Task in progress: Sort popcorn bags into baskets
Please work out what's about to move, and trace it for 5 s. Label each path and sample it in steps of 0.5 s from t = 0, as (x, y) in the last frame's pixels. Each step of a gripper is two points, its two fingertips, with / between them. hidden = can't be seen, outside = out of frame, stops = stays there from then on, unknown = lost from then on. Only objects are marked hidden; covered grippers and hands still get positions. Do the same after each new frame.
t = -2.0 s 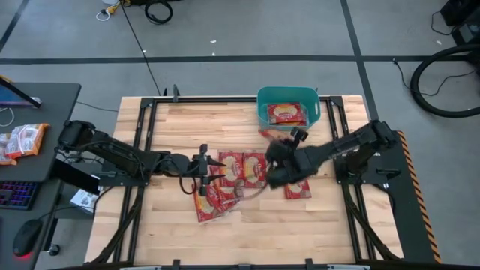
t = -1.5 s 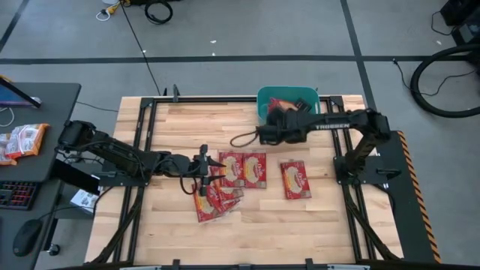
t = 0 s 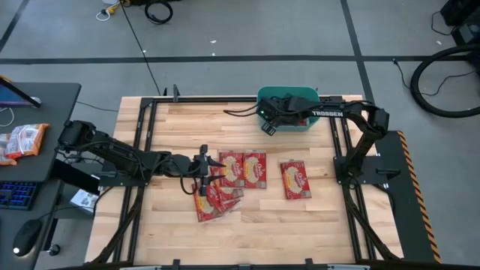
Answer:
red popcorn bag: (221, 193) (221, 193) (221, 193) (221, 193) (221, 193) (220, 193) (220, 193) (219, 197) (229, 193) (252, 163) (270, 131)
robot's left gripper: (226, 167)/(226, 176) (226, 167)/(226, 176) (226, 167)/(226, 176) (224, 172)/(224, 180) (216, 186)/(216, 194) (209, 189)/(207, 197) (212, 186)/(208, 195) (211, 190)/(210, 191) (214, 207)/(213, 209) (241, 162)/(241, 163) (252, 122)/(252, 123)
robot's right gripper: (272, 117)/(277, 111) (260, 132)/(264, 125) (265, 167)/(268, 159) (263, 168)/(267, 161) (255, 182)/(257, 174) (252, 177)/(253, 170) (250, 178)/(251, 171) (249, 178)/(251, 171) (265, 171)/(268, 164) (272, 162)/(276, 156) (282, 166)/(287, 160)

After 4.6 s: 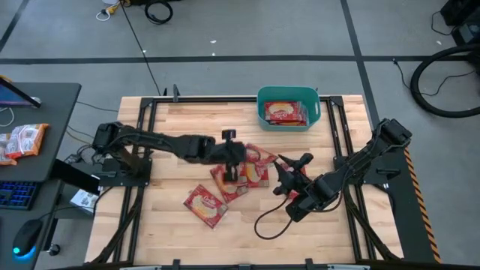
red popcorn bag: (257, 155) (273, 125) (280, 113) stops
robot's left gripper: (244, 154)/(244, 155) (256, 119)/(256, 120) (273, 110)/(273, 111) (271, 102)/(274, 105) (277, 111)/(280, 121) (254, 138)/(255, 147) (232, 159)/(232, 169) (219, 155)/(217, 164) (225, 159)/(221, 168) (228, 161)/(224, 167) (228, 161)/(228, 161)
robot's right gripper: (273, 161)/(278, 155) (284, 166)/(288, 160) (290, 161)/(294, 155) (288, 160)/(293, 154) (289, 161)/(293, 155) (288, 162)/(292, 157) (287, 161)/(291, 155) (286, 160)/(290, 154) (285, 159)/(289, 153) (281, 160)/(285, 154) (277, 161)/(281, 154)

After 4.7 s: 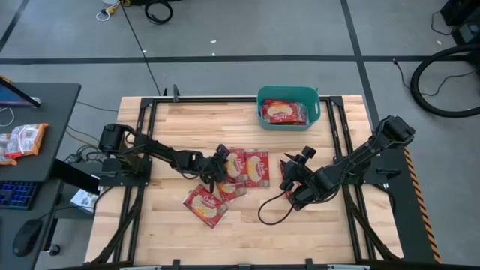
red popcorn bag: (235, 166) (235, 162) (237, 161) (239, 162) (245, 158) (255, 133) (272, 113) (288, 108) (286, 112) (283, 112) (280, 113)
robot's left gripper: (228, 161)/(225, 166) (230, 159)/(230, 159) (229, 160)/(229, 160) (233, 161)/(233, 162) (232, 156)/(231, 161) (224, 149)/(225, 156) (220, 150)/(221, 157) (210, 145)/(211, 152) stops
robot's right gripper: (281, 160)/(285, 154) (266, 168)/(269, 161) (245, 178)/(247, 167) (247, 171)/(248, 163) (252, 163)/(252, 162) (262, 139)/(263, 138) (286, 111)/(287, 110) (300, 101)/(301, 100) (289, 106)/(291, 104) (264, 109)/(270, 106) (270, 113)/(277, 108)

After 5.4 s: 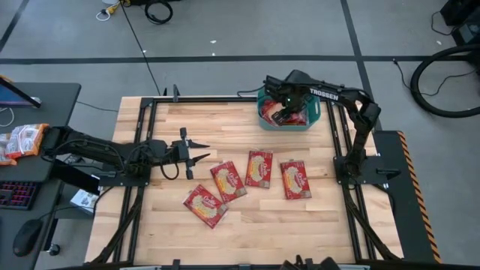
red popcorn bag: (295, 180) (295, 180) (295, 180) (295, 180) (295, 180) (295, 180) (296, 180) (296, 180) (297, 175) (294, 168) (291, 169)
robot's right gripper: (289, 119)/(296, 114) (276, 119)/(283, 115) (274, 115)/(280, 110) (270, 138)/(276, 131) (280, 164)/(286, 156) (286, 178)/(292, 170) (280, 181)/(286, 174) (285, 186)/(291, 178) (288, 184)/(289, 182) (291, 173)/(291, 173) (290, 161)/(290, 161)

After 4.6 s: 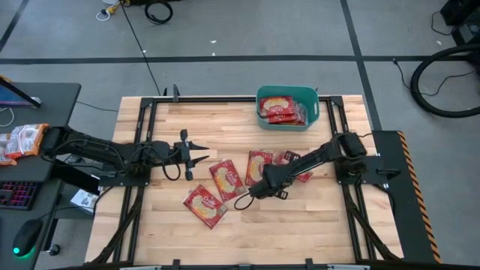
red popcorn bag: (293, 167) (290, 170) (287, 172) (286, 173) (286, 173) (287, 172) (288, 159) (285, 131) (287, 116) (287, 110) (285, 105)
robot's right gripper: (290, 172)/(290, 172) (291, 158)/(291, 158) (275, 171)/(278, 167) (273, 185)/(279, 174) (275, 181)/(280, 172) (280, 178)/(280, 177) (285, 165)/(285, 165) (280, 139)/(280, 139) (286, 122)/(286, 122) (282, 113)/(282, 112) (284, 112)/(283, 105)

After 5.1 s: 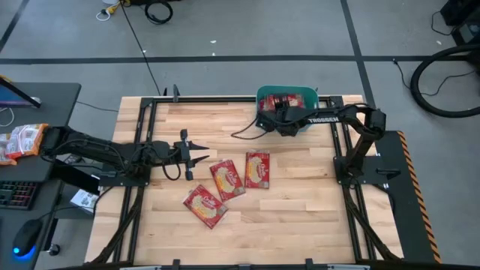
red popcorn bag: (205, 206) (205, 206) (205, 206) (205, 206) (205, 206) (205, 206) (207, 205) (209, 202) (211, 198) (221, 191) (226, 189)
robot's left gripper: (210, 149)/(210, 156) (210, 149)/(210, 156) (210, 148)/(211, 155) (215, 164)/(215, 171) (206, 193)/(204, 199) (205, 201)/(201, 213) (205, 207)/(200, 217) (204, 205)/(202, 210) (202, 207)/(202, 207) (209, 192)/(209, 192) (221, 190)/(221, 190)
robot's right gripper: (284, 112)/(282, 104) (267, 134)/(269, 124) (269, 169)/(271, 159) (261, 176)/(263, 167) (243, 169)/(244, 159) (245, 171)/(246, 161) (245, 171)/(247, 161) (245, 171)/(247, 161) (243, 176)/(244, 166) (236, 191)/(236, 179) (236, 191)/(235, 179)

